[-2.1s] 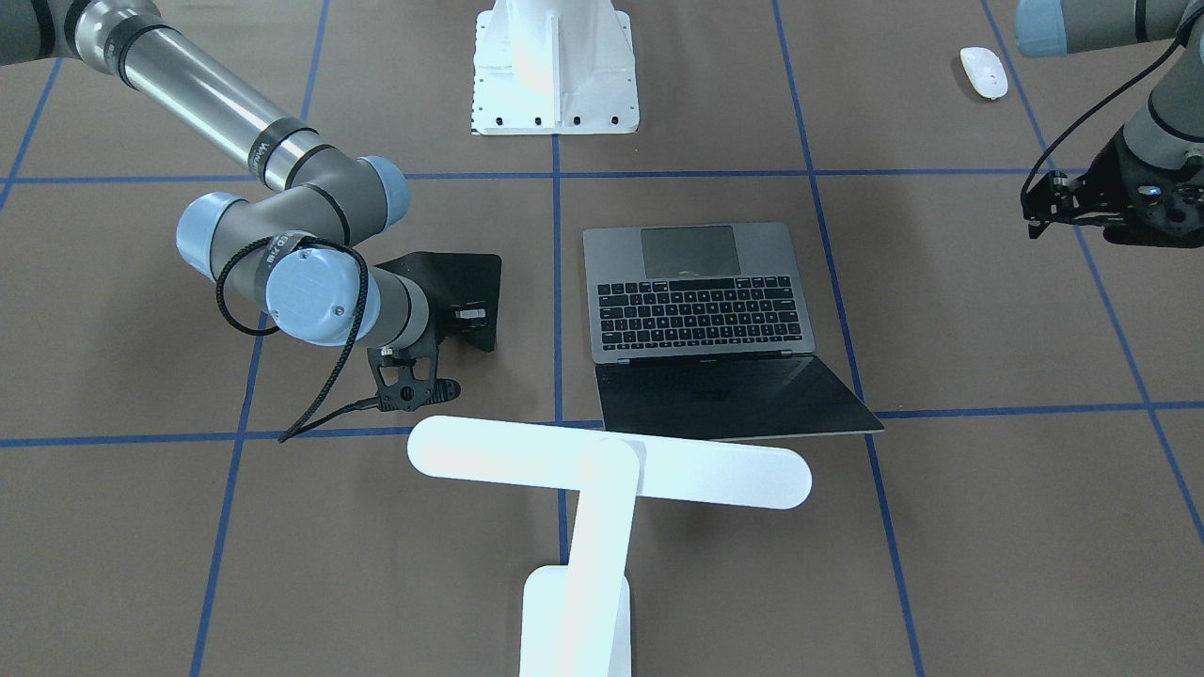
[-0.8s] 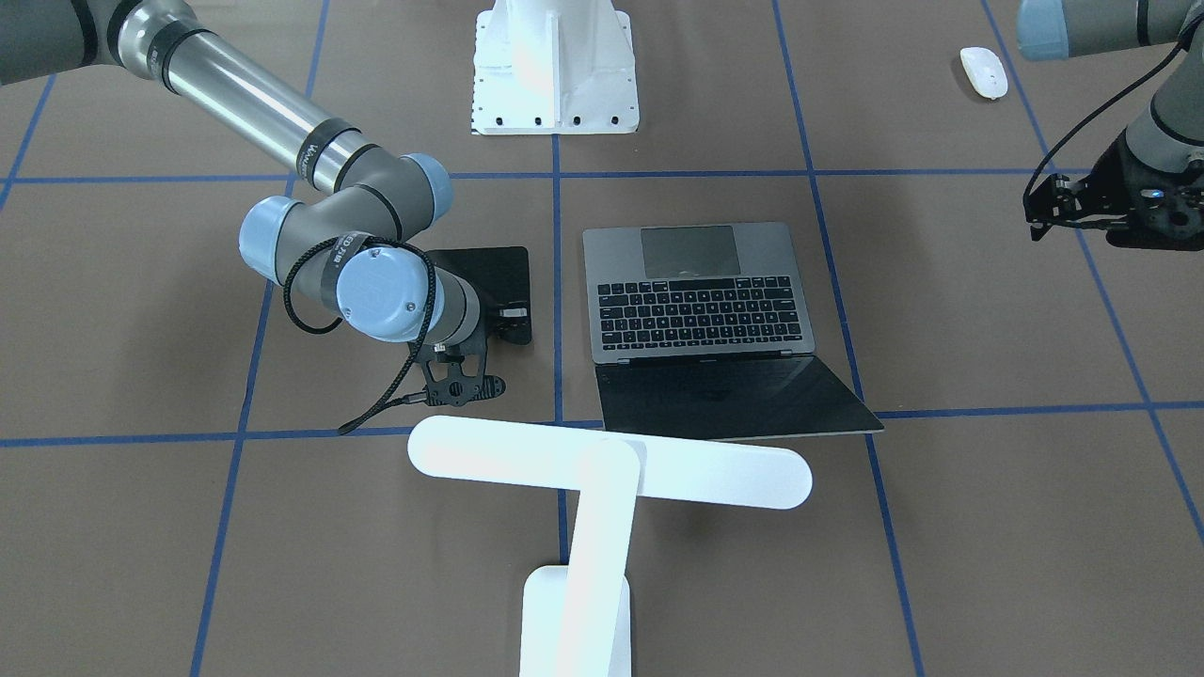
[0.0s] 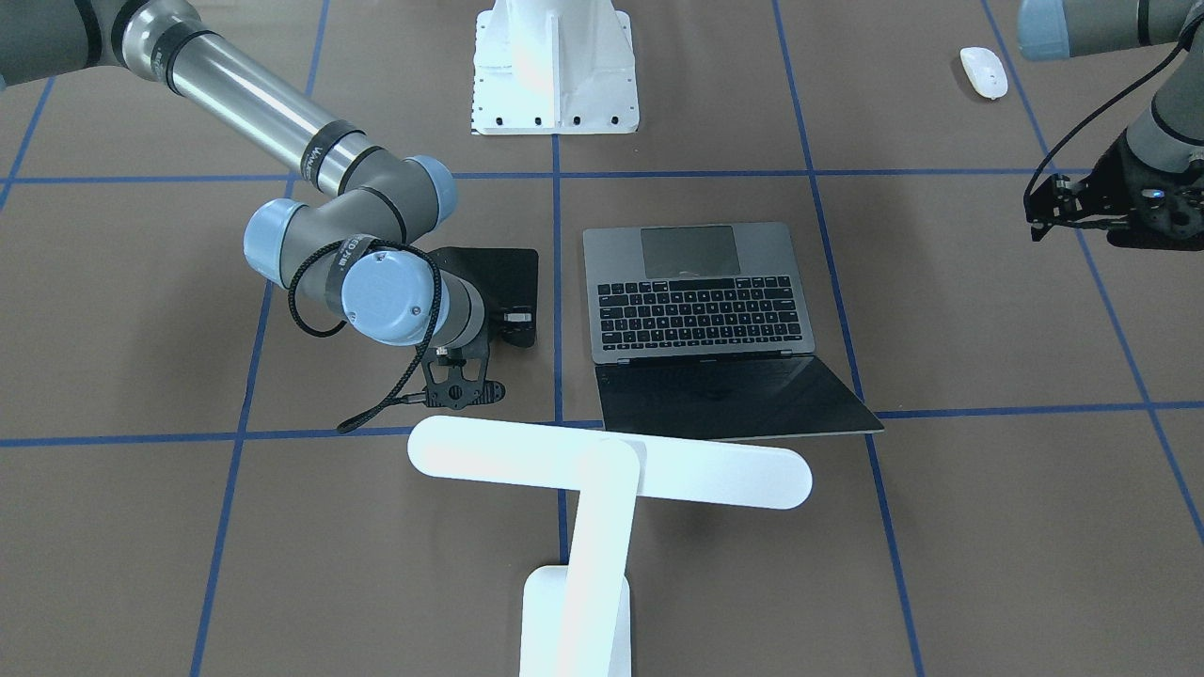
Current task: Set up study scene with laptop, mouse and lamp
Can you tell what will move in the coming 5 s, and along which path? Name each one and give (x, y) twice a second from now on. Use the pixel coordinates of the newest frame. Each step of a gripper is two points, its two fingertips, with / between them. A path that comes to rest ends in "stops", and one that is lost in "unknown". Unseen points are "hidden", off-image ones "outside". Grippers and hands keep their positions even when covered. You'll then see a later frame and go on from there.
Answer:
robot's left gripper: (1117, 239)/(1038, 235) (1117, 239)/(1039, 235) (1118, 239)/(1039, 235) (1118, 239)/(1039, 235) (1118, 240)/(1039, 236) (1118, 240)/(1040, 236) (1120, 239)/(1041, 235) (1134, 213)/(1060, 211) (1143, 156)/(1078, 160) (1148, 124)/(1089, 131) (1122, 127)/(1066, 133)
robot's right gripper: (500, 329)/(500, 329) (503, 329)/(502, 329) (505, 329)/(504, 329) (527, 337)/(495, 340) (543, 338)/(481, 346) (530, 362)/(466, 369) (475, 401)/(407, 405) (347, 444)/(275, 441) (211, 420)/(125, 421) (131, 348)/(38, 355) (126, 318)/(32, 326)

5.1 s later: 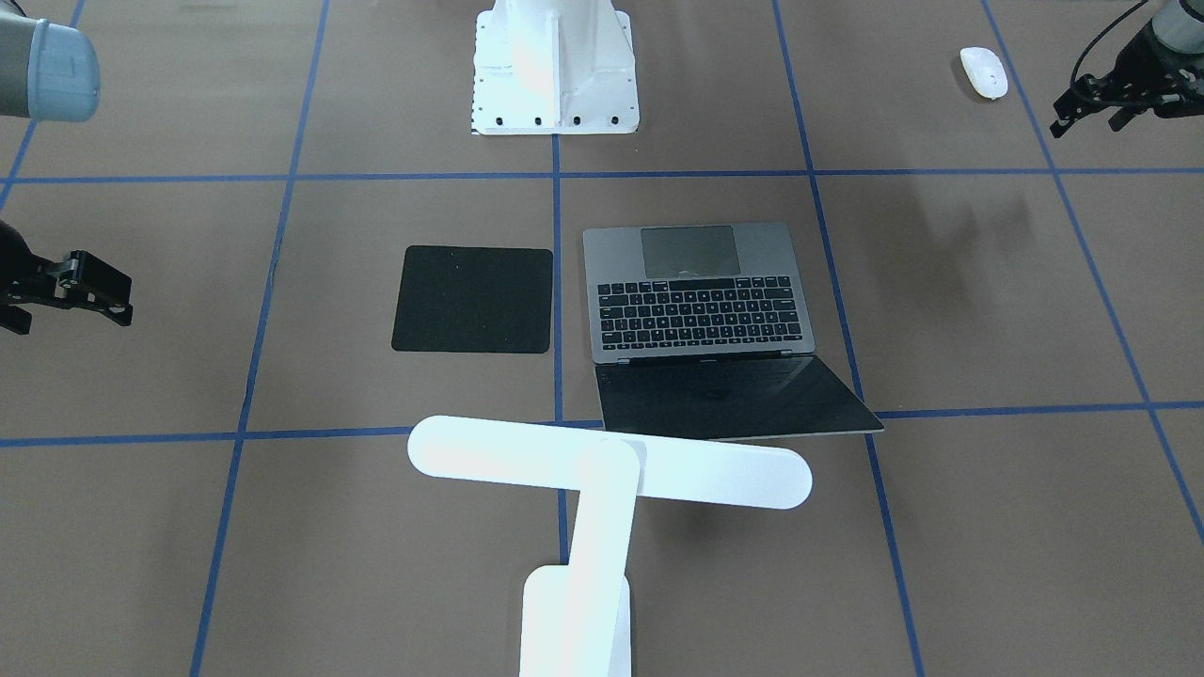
robot's left gripper: (1113, 128)/(1058, 133) (1055, 129)/(1002, 136) (1032, 107)/(979, 113) (1039, 90)/(985, 95) (1039, 84)/(986, 89) (1032, 76)/(979, 80) (1021, 68)/(969, 71) (1024, 66)/(971, 68) (1022, 67)/(970, 69) (1011, 66)/(960, 68) (1011, 67)/(960, 69)
robot's right gripper: (126, 317)/(32, 325) (129, 315)/(36, 323) (151, 312)/(60, 318) (168, 306)/(78, 313) (183, 300)/(94, 308) (197, 295)/(110, 303) (203, 293)/(116, 302) (212, 291)/(127, 300) (218, 290)/(133, 300) stops

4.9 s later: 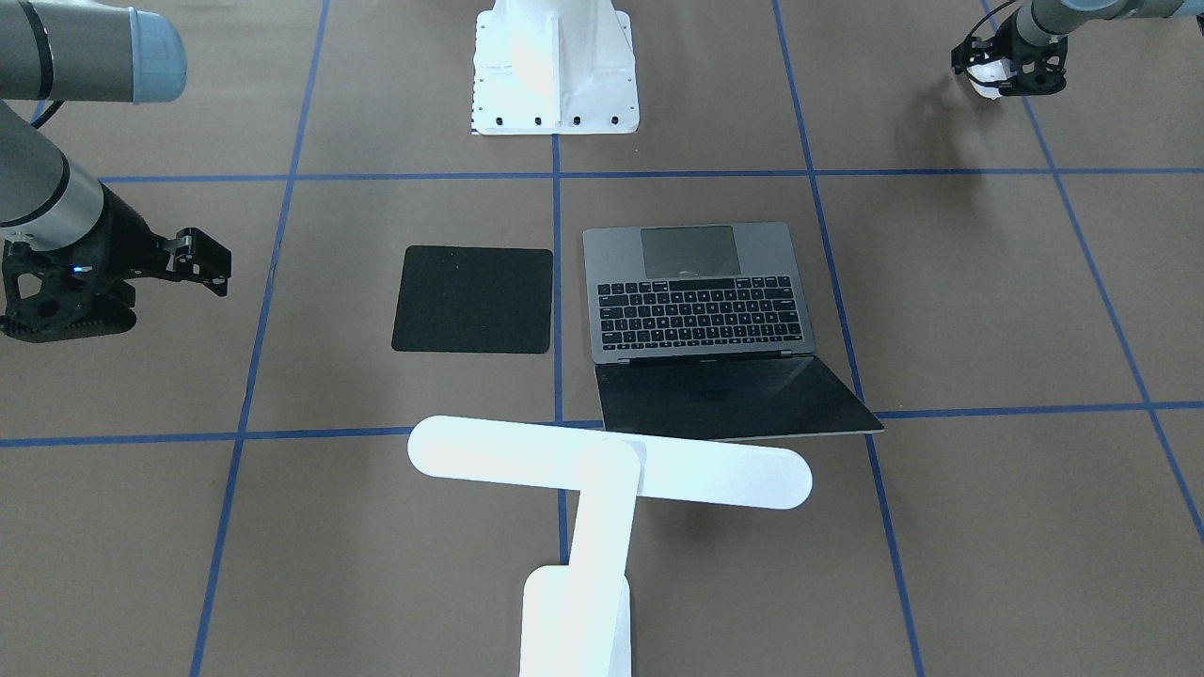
white computer mouse: (984, 71) (984, 71) (981, 70) (971, 67) (962, 63) (912, 56) (851, 48) (783, 59) (703, 91) (619, 131) (568, 169)
robot's left gripper: (1010, 67)/(959, 69) (1013, 68)/(962, 69) (1001, 68)/(962, 69) (991, 64)/(958, 66) (976, 60)/(945, 60) (926, 48)/(897, 47) (854, 47)/(829, 42) (790, 57)/(766, 51) (718, 88)/(692, 82) (625, 123)/(593, 120) (553, 191)/(518, 192)

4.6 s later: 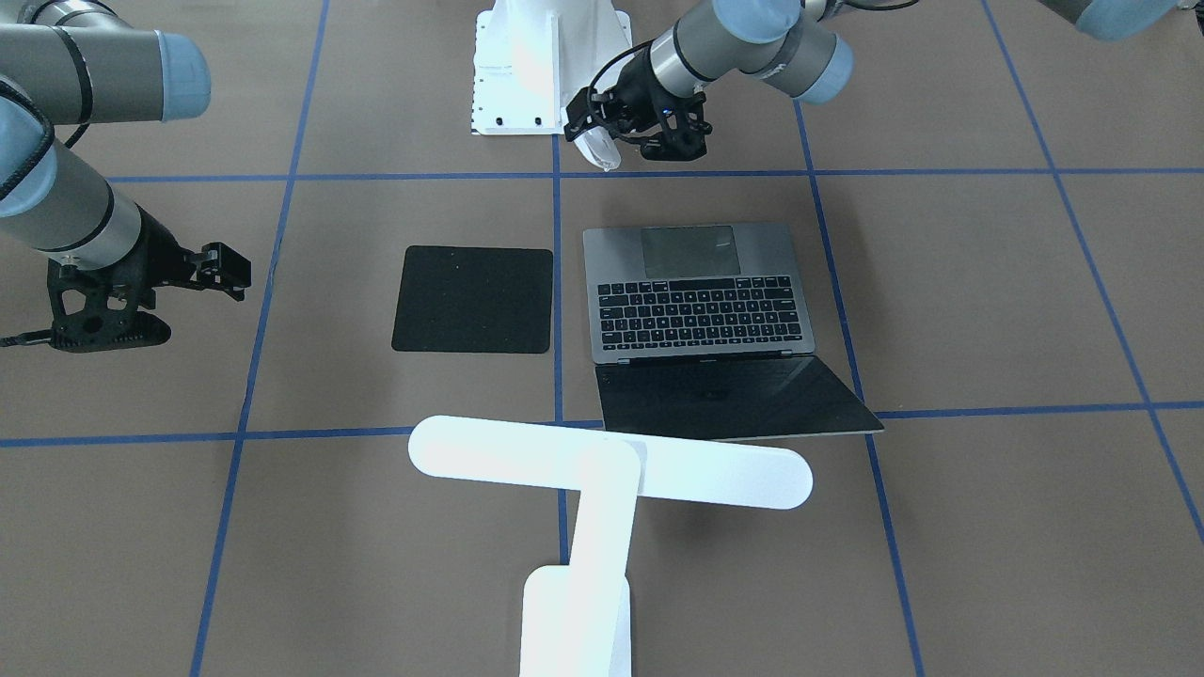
white computer mouse: (595, 143) (557, 180) (520, 217) (483, 254) (484, 270) (490, 283) (493, 292) stops
robot's left gripper: (599, 140)/(566, 138) (543, 202)/(506, 204) (505, 221)/(463, 225) (492, 250)/(449, 253) (495, 266)/(452, 269) (504, 288)/(463, 292) (515, 288)/(475, 292) (516, 285)/(476, 288) (516, 281)/(476, 284) (520, 279)/(470, 282) (529, 273)/(465, 276)

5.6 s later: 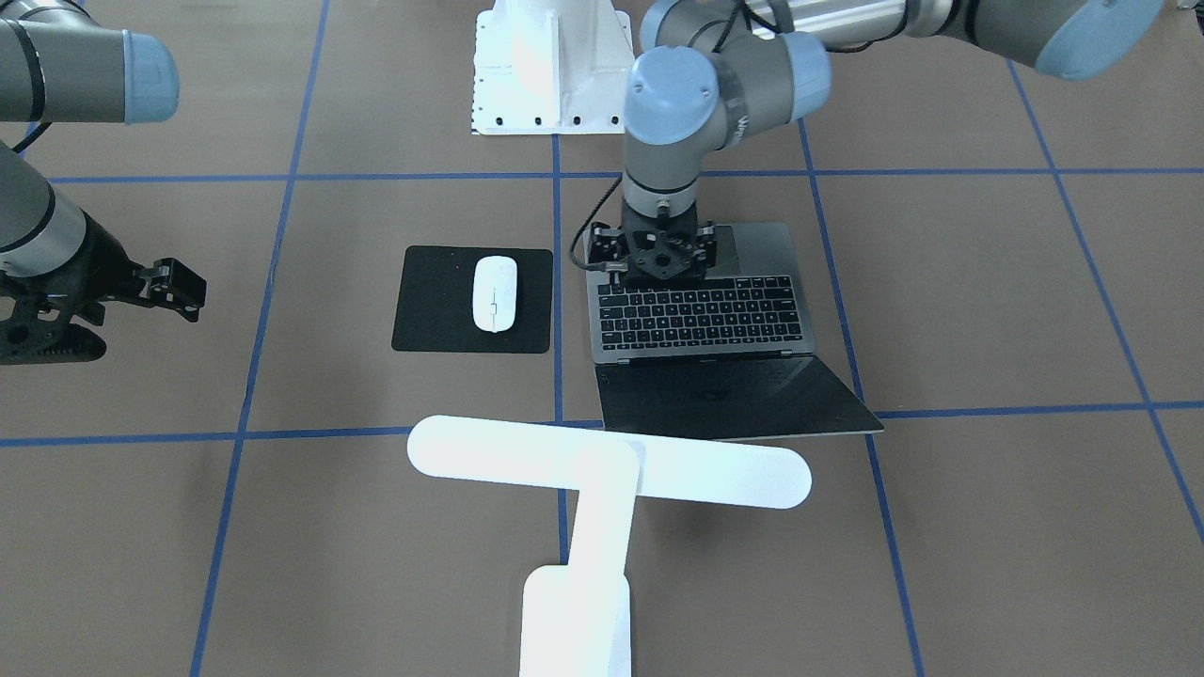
robot's left gripper: (682, 280)/(615, 279) (853, 248)/(783, 245) (1077, 249)/(998, 246) outside/(1166, 259) outside outside outside stops
robot's right gripper: (192, 314)/(104, 317) (169, 327)/(78, 329) (123, 329)/(31, 326) outside outside outside outside outside outside stops

